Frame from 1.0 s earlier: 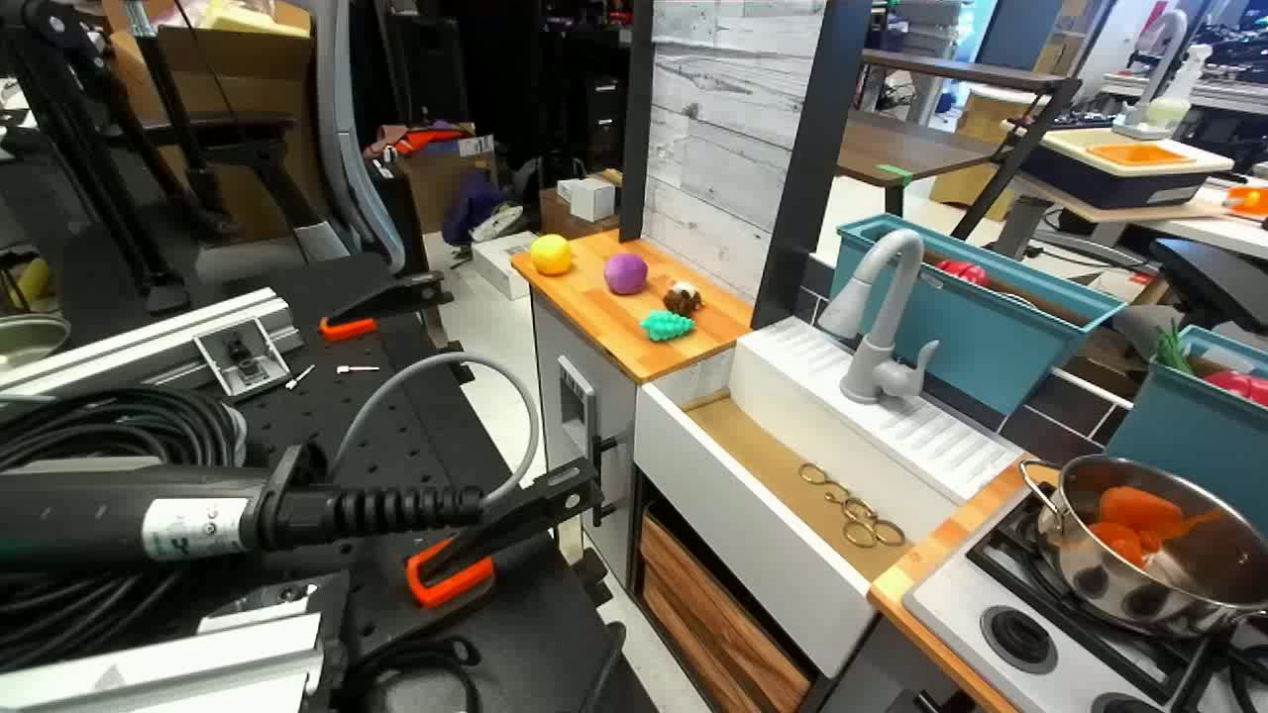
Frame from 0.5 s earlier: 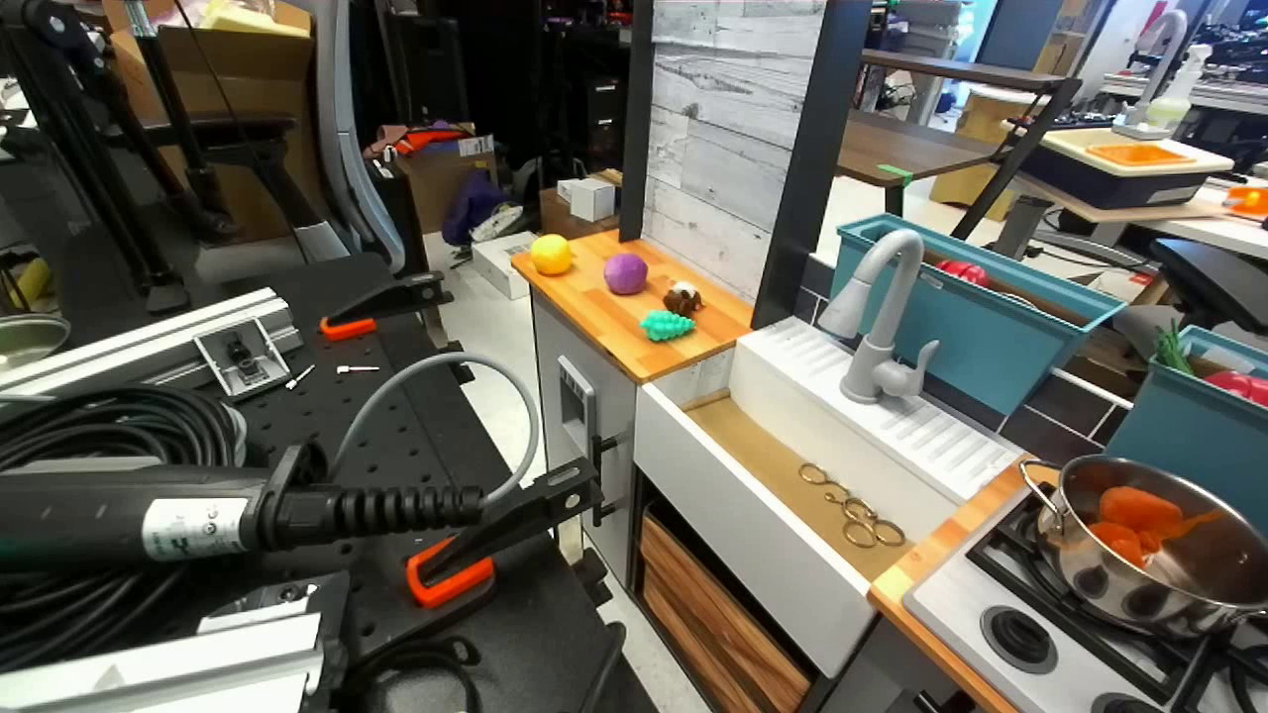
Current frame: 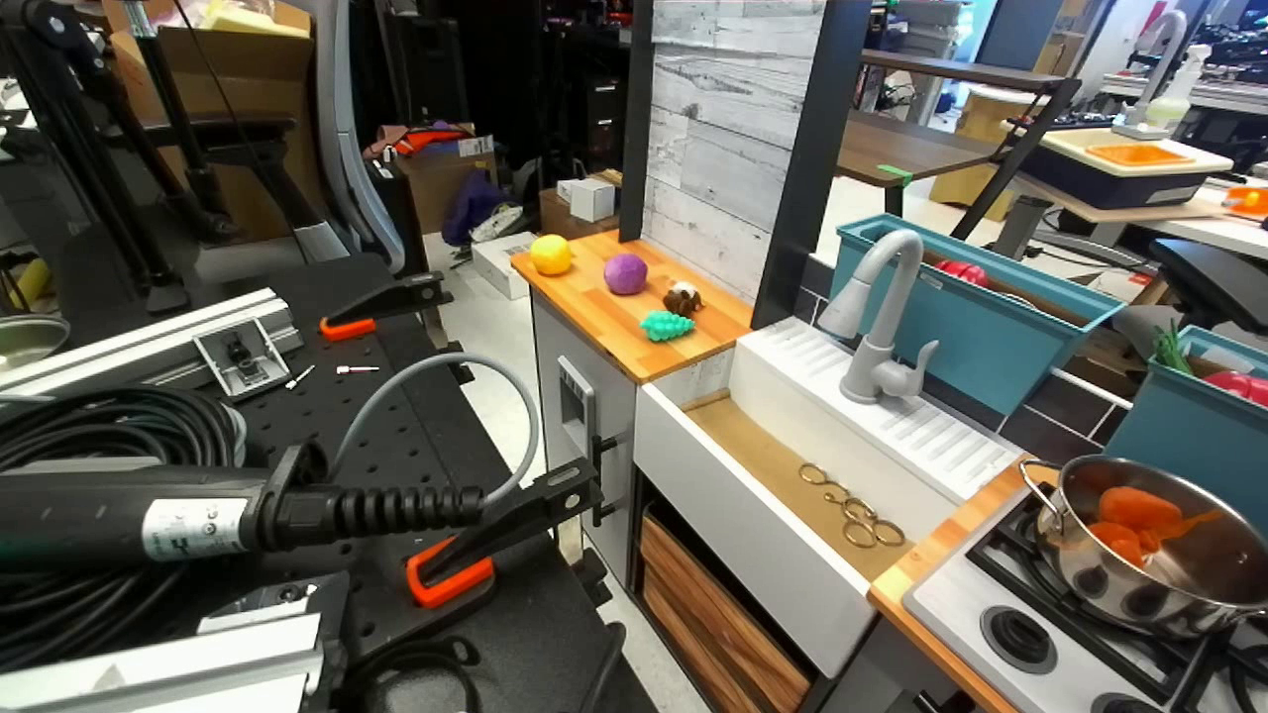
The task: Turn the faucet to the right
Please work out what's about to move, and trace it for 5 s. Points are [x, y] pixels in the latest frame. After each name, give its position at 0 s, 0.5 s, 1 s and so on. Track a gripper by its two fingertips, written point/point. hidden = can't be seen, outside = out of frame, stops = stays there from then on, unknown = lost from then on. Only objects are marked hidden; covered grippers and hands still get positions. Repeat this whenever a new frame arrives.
gripper: outside [635, 243]/[584, 179] [778, 356]/[737, 288] [837, 399]/[807, 337] [848, 369]/[819, 314] [861, 350]/[838, 314] [852, 356]/[842, 340] [873, 362]/[861, 346] [887, 365]/[873, 351] [899, 367]/[884, 354] [908, 369]/[892, 357]

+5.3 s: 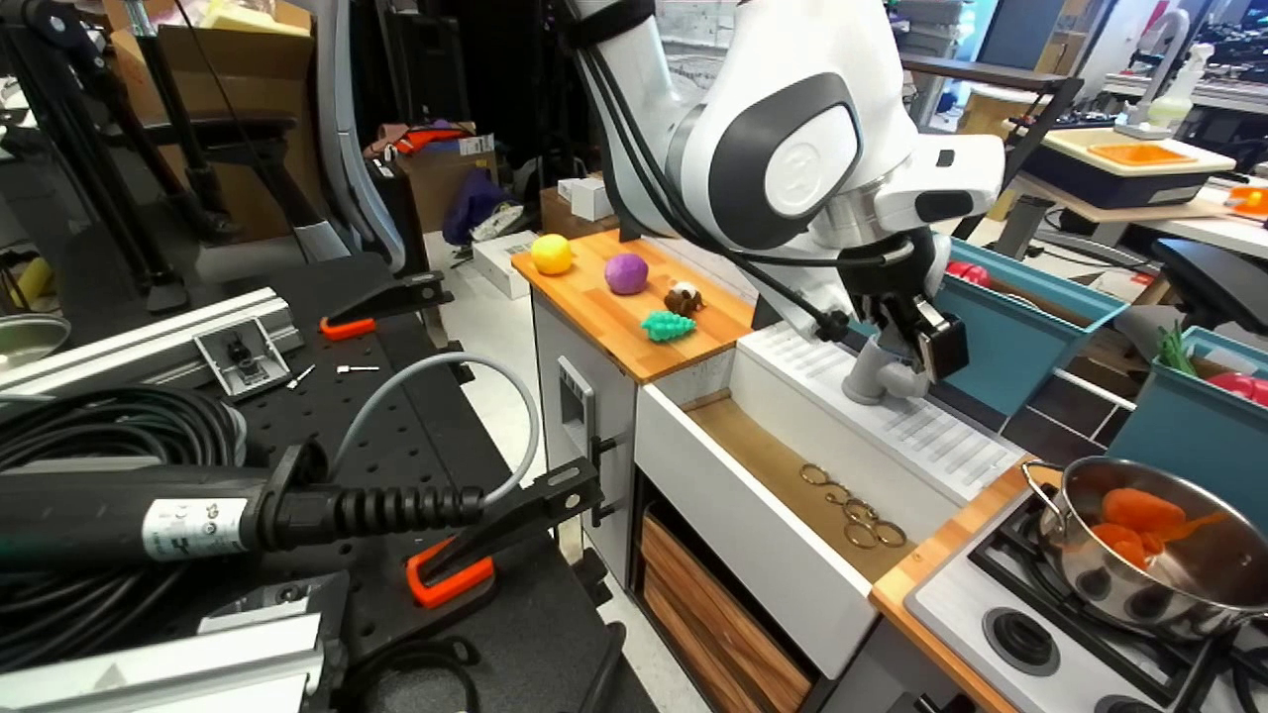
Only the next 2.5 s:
gripper: [927, 377]/[911, 364] [976, 384]/[959, 370] [990, 386]/[975, 370] [1011, 413]/[975, 367] [987, 416]/[932, 351] [1100, 478]/[983, 360]

